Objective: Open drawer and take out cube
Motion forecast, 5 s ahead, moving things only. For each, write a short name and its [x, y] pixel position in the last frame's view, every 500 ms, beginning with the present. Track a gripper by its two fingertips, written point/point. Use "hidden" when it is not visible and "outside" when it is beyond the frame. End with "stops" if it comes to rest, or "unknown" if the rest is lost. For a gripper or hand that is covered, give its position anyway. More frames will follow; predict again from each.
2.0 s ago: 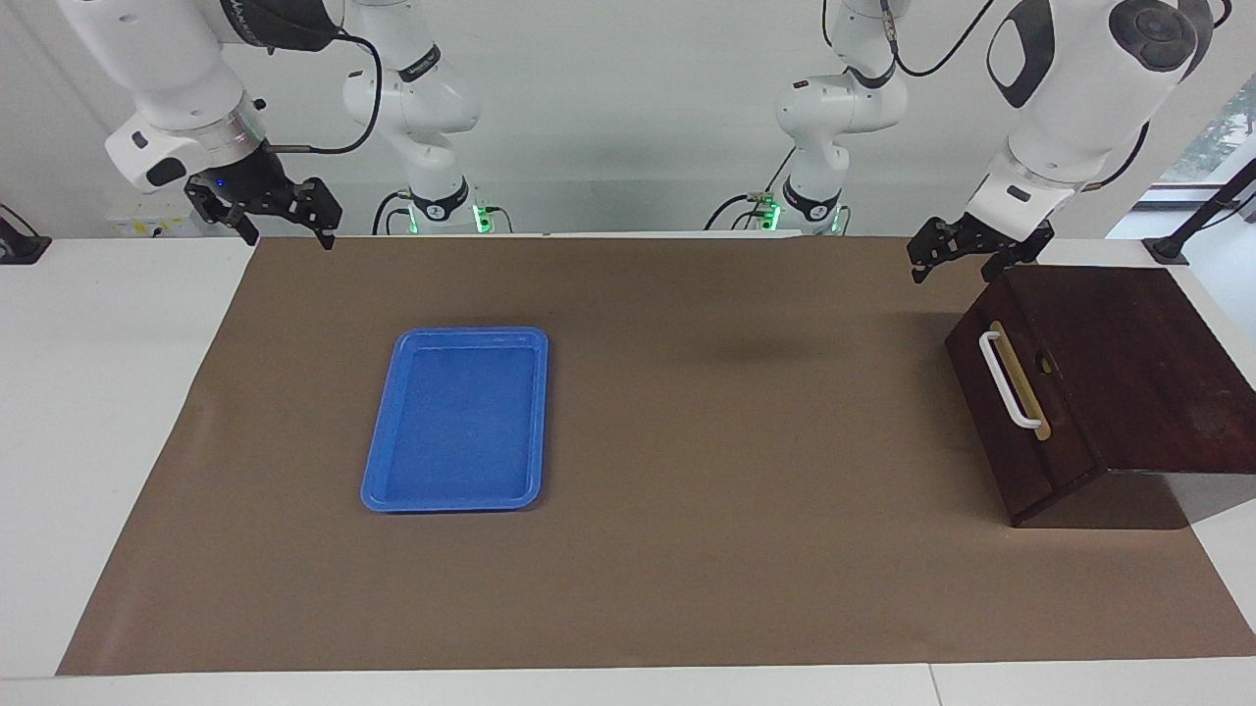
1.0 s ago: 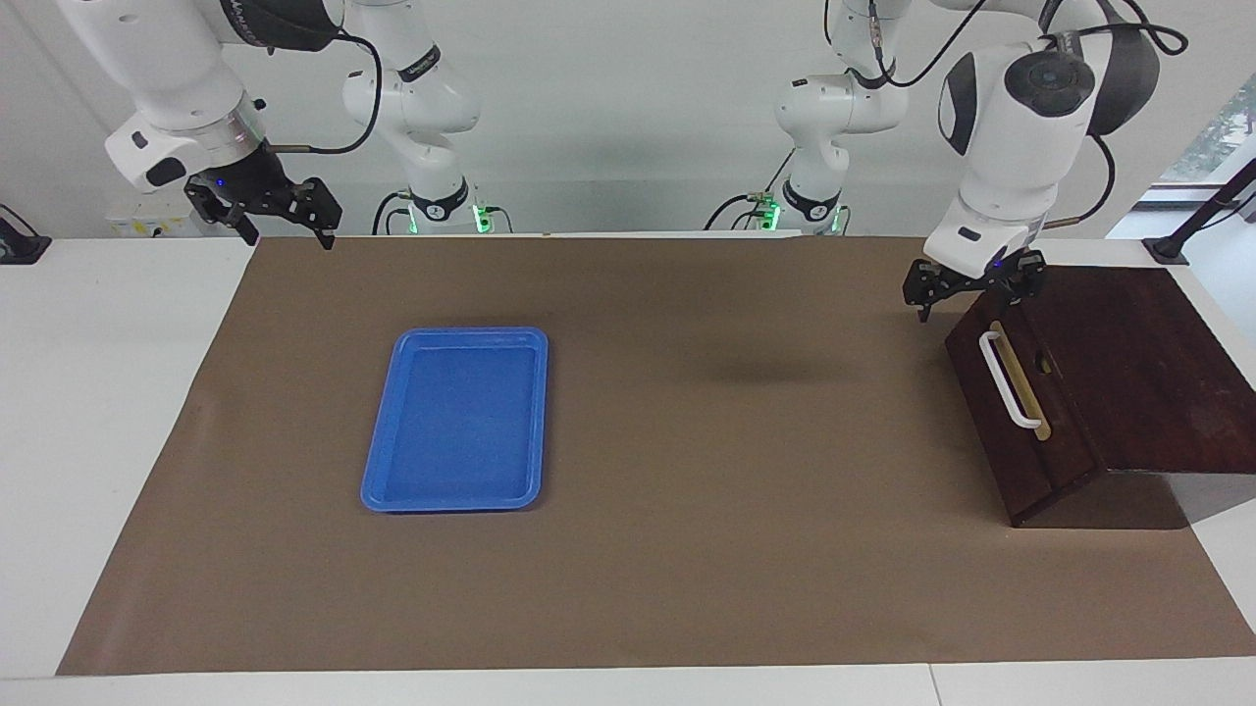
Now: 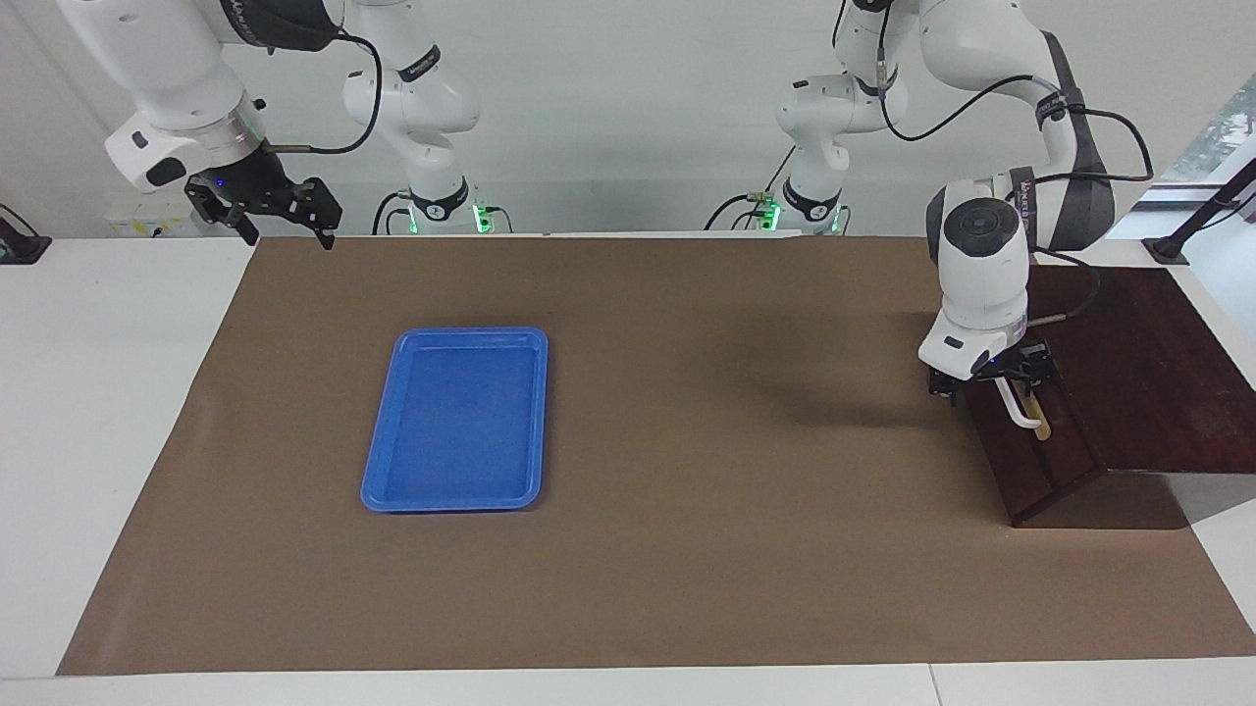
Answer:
wooden drawer with white handle: [1095, 388] [1094, 388] [1084, 388] [1036, 390] [1014, 390] stops
yellow cube: hidden hidden hidden [1003, 378] [981, 378] stops
robot's left gripper: [957, 398]/[1023, 388] [948, 398]/[1012, 390] [915, 399]/[979, 394] [876, 398]/[938, 396] [866, 395]/[928, 394] [862, 367]/[929, 362] [960, 347]/[1014, 324] [1023, 360]/[1029, 312] [1004, 371]/[990, 321] [1006, 382]/[988, 334] [1001, 390]/[980, 342]

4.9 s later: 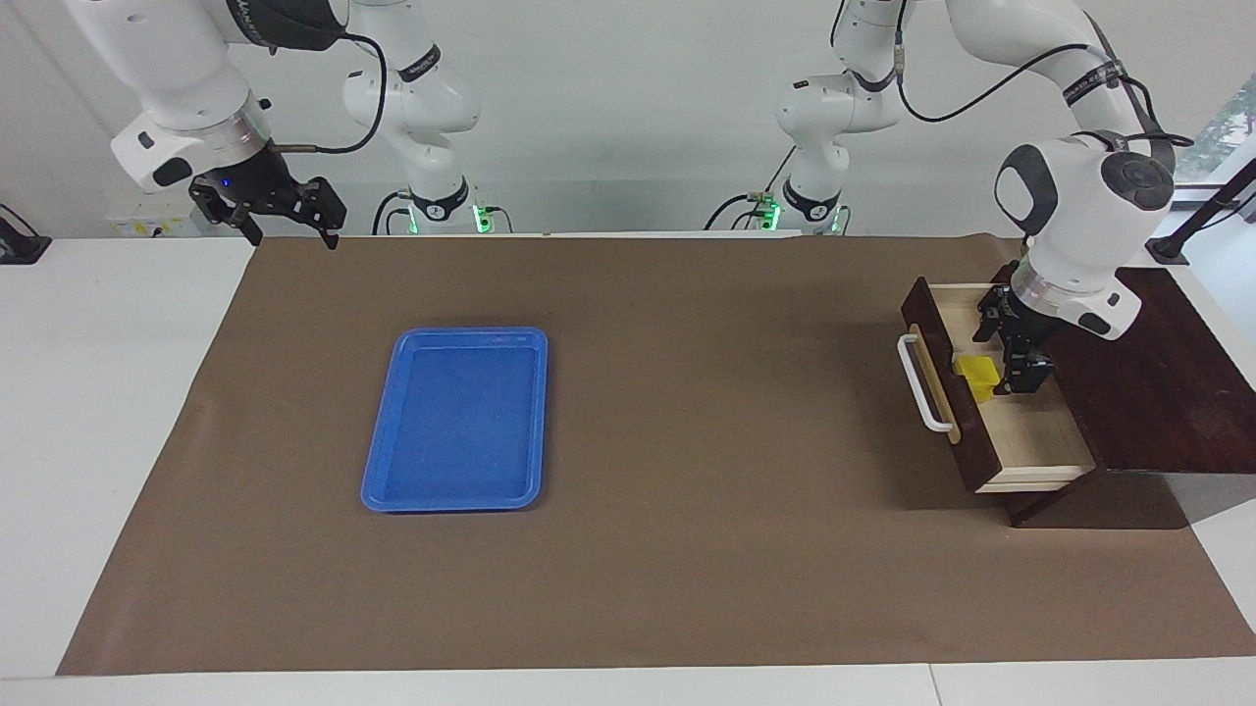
yellow cube: [977, 378] [976, 373] [975, 371] [985, 351] [783, 344] [733, 347] stops
robot's left gripper: [1003, 389]/[982, 341] [995, 388]/[979, 351] [996, 383]/[983, 355] [949, 360]/[938, 328] [770, 354]/[760, 324] [756, 358]/[745, 328] stops
robot's right gripper: [260, 240]/[330, 243] [270, 241]/[341, 243] [270, 241]/[341, 243] [272, 241]/[343, 243] [308, 246]/[371, 249] [432, 273]/[471, 296] [558, 301]/[582, 340] [624, 310]/[640, 355] [672, 327]/[685, 376] [690, 331]/[703, 384] [703, 325]/[720, 377]

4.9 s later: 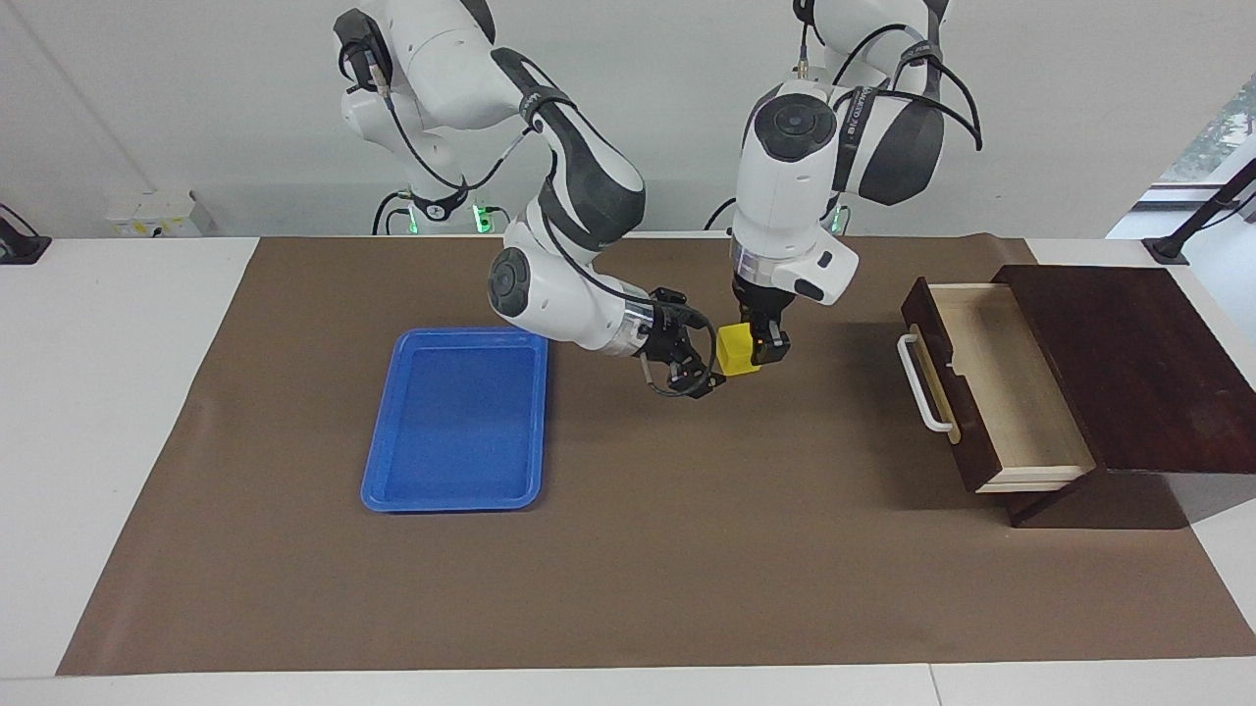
wooden drawer with white handle: [1011, 390] [1011, 390] [1011, 390] [1011, 390] [1011, 390] [1011, 390] [1011, 390] [1011, 390] [1011, 390] [1029, 390] [1084, 388]
yellow cube: [738, 349] [739, 349] [740, 350] [739, 351] [735, 350] [731, 349] [731, 346] [724, 344] [652, 373] [496, 438] [483, 456]
robot's left gripper: [761, 360]/[749, 330] [762, 361]/[750, 331] [765, 361]/[753, 331] [761, 363]/[749, 332] [758, 362]/[747, 332] [753, 361]/[742, 331] [753, 361]/[742, 330] [777, 377]/[765, 323] [875, 402]/[867, 349] [961, 407]/[956, 356] [1036, 407]/[1029, 356]
robot's right gripper: [703, 326]/[719, 379] [703, 321]/[721, 374] [708, 321]/[726, 374] [711, 321]/[729, 374] [718, 317]/[738, 369] [720, 334]/[733, 369] [721, 338]/[732, 368] [719, 331]/[731, 361] [608, 379]/[615, 412] [474, 431]/[477, 463] [477, 446]/[479, 477]

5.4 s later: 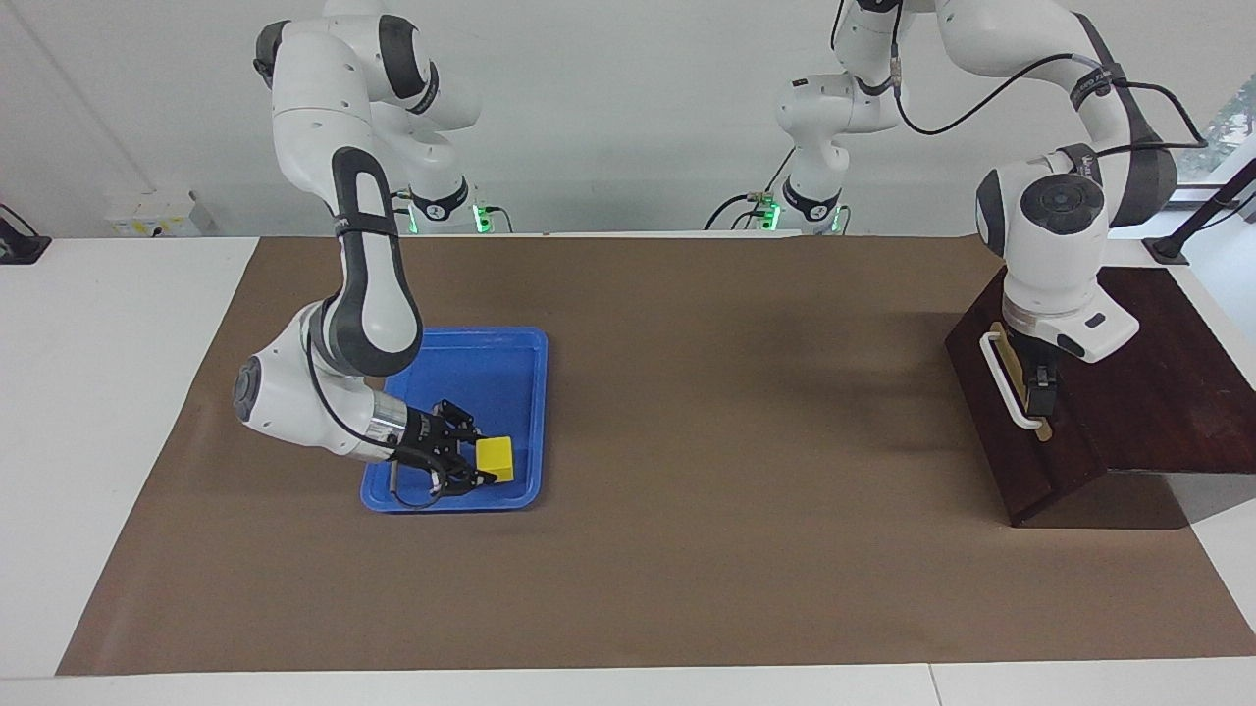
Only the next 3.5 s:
robot's left gripper: [1039, 410]/[1034, 359] [934, 356]/[946, 311] [882, 271]/[940, 251] [987, 292]/[1053, 286] [923, 309]/[988, 309] [906, 298]/[971, 299] stops
robot's right gripper: [491, 448]/[492, 478] [497, 449]/[499, 479] [498, 448]/[500, 477] [493, 432]/[497, 483] [459, 379]/[473, 427] [356, 318]/[411, 334] [294, 261]/[366, 261] [303, 251]/[371, 252]

